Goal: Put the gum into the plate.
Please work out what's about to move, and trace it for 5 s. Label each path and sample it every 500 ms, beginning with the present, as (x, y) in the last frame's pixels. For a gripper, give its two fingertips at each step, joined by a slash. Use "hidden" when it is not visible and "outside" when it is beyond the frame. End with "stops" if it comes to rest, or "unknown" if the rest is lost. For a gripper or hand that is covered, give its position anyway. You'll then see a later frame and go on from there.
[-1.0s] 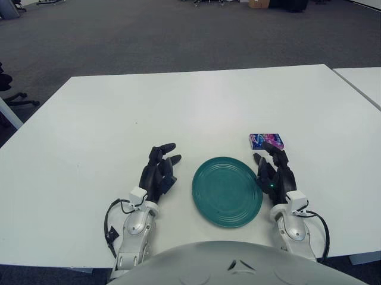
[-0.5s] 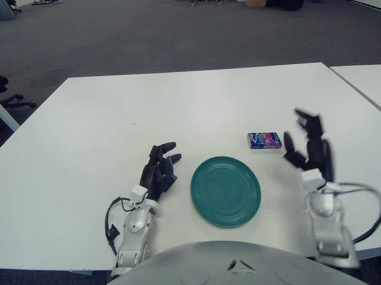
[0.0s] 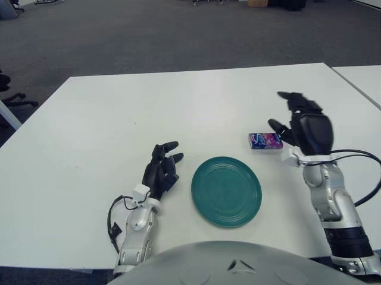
blue and pink gum pack: (266, 141) (266, 141) (266, 141) (266, 141) (266, 140) (270, 136) (272, 131) (270, 123) (267, 104) (250, 127) (229, 162)
right robot hand: (268, 121)/(277, 93) (254, 132)/(257, 107) (250, 148)/(249, 123) (249, 156)/(247, 133) (252, 154)/(250, 133) (254, 143)/(253, 131) (255, 137)/(255, 128) (254, 130)/(253, 119) (250, 111)/(246, 98) (235, 135)/(226, 123) (217, 169)/(204, 159)

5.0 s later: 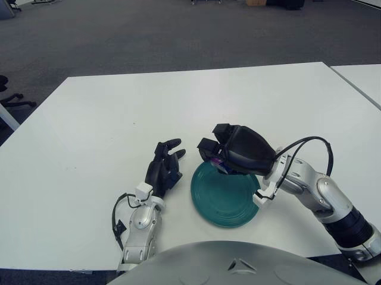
blue and pink gum pack: (229, 162) (225, 178) (233, 181) (227, 186) stops
left robot hand: (174, 154)/(181, 141) (174, 155)/(180, 142) (176, 155)/(182, 141) (173, 154)/(177, 139) (171, 153)/(176, 138) stops
right robot hand: (217, 169)/(204, 159) (217, 185)/(201, 176) (226, 188)/(210, 175) (222, 186)/(196, 153) (218, 188)/(195, 145) (223, 173)/(208, 130) (254, 143)/(246, 114) (268, 142)/(262, 119) (276, 148)/(270, 129) (275, 150)/(271, 131) (272, 149)/(269, 131)

